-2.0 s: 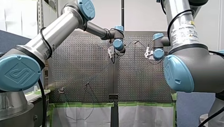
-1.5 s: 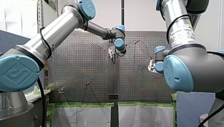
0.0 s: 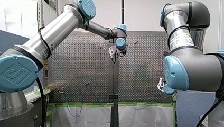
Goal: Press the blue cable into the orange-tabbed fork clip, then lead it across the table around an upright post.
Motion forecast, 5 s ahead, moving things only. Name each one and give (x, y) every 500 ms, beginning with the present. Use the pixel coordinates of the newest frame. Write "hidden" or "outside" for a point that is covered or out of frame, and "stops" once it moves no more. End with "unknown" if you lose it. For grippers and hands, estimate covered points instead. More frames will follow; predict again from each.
blue cable: (107, 100) (106, 106) (106, 106) (105, 108) stops
robot's left gripper: (124, 51) (124, 52) (123, 53) (123, 54) (123, 56) (122, 57) (121, 52) (125, 38) (130, 36) (130, 36) (127, 37)
robot's right gripper: (174, 88) (173, 90) (168, 91) (164, 94) (162, 95) stops

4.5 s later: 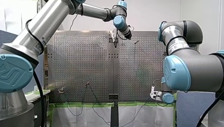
blue cable: (105, 108) (105, 108) (105, 108) (105, 108) (105, 108) (105, 107) (105, 106) (104, 105) (104, 104) (104, 101) (105, 98)
robot's left gripper: (130, 36) (127, 37) (126, 37) (126, 37) (126, 37) (128, 39) (129, 49) (132, 54) (132, 61) (131, 61) (130, 61)
robot's right gripper: (161, 95) (161, 95) (160, 95) (160, 95) (160, 95) (160, 92) (159, 87) (158, 84) (157, 83) (157, 75) (158, 64)

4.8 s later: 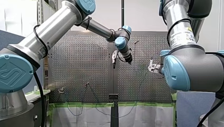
blue cable: (105, 99) (105, 96) (105, 96) (105, 95) (105, 95) (105, 94) (105, 94) (105, 93) (104, 91) stops
robot's left gripper: (130, 61) (130, 60) (128, 59) (127, 58) (127, 58) (128, 58) (128, 58) (130, 57) (134, 51) stops
robot's right gripper: (158, 68) (158, 61) (158, 60) (157, 59) (157, 57) (157, 56) (156, 54) (155, 52) (154, 49) (154, 48) (152, 47)

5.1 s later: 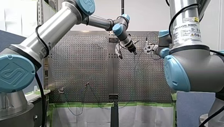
blue cable: (104, 90) (103, 90) (103, 89) (103, 89) (103, 89) (102, 89) (102, 89) (102, 88) (101, 88) (101, 86) (100, 82)
robot's left gripper: (134, 52) (131, 53) (130, 53) (132, 56) (135, 55) (136, 55) (136, 57) (135, 56) (133, 54) (137, 48) (132, 42)
robot's right gripper: (151, 47) (149, 45) (148, 45) (148, 45) (148, 45) (147, 45) (145, 43) (145, 43) (146, 43) (146, 41) (146, 37)

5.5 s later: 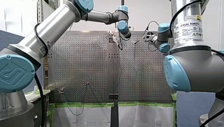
blue cable: (99, 78) (100, 76) (100, 74) (100, 75) (100, 77) (101, 78) (101, 80) (102, 79) (104, 77) (105, 76) (107, 75)
robot's left gripper: (128, 36) (127, 36) (126, 34) (125, 33) (125, 38) (127, 46) (128, 52) (128, 53) (128, 52) (127, 52) (126, 52)
robot's right gripper: (148, 34) (152, 30) (152, 26) (153, 30) (156, 37) (157, 44) (157, 51) (157, 60) (156, 67) (157, 73) (159, 80)

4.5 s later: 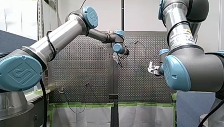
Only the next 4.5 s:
blue cable: (105, 76) (107, 75) (108, 75) (109, 74) (111, 73) stops
robot's left gripper: (127, 52) (126, 52) (126, 53) (125, 53) (124, 54) (124, 54) (126, 57) (129, 60) (132, 52) (133, 36)
robot's right gripper: (157, 73) (159, 80) (161, 86) (161, 96) (163, 100) (165, 102) stops

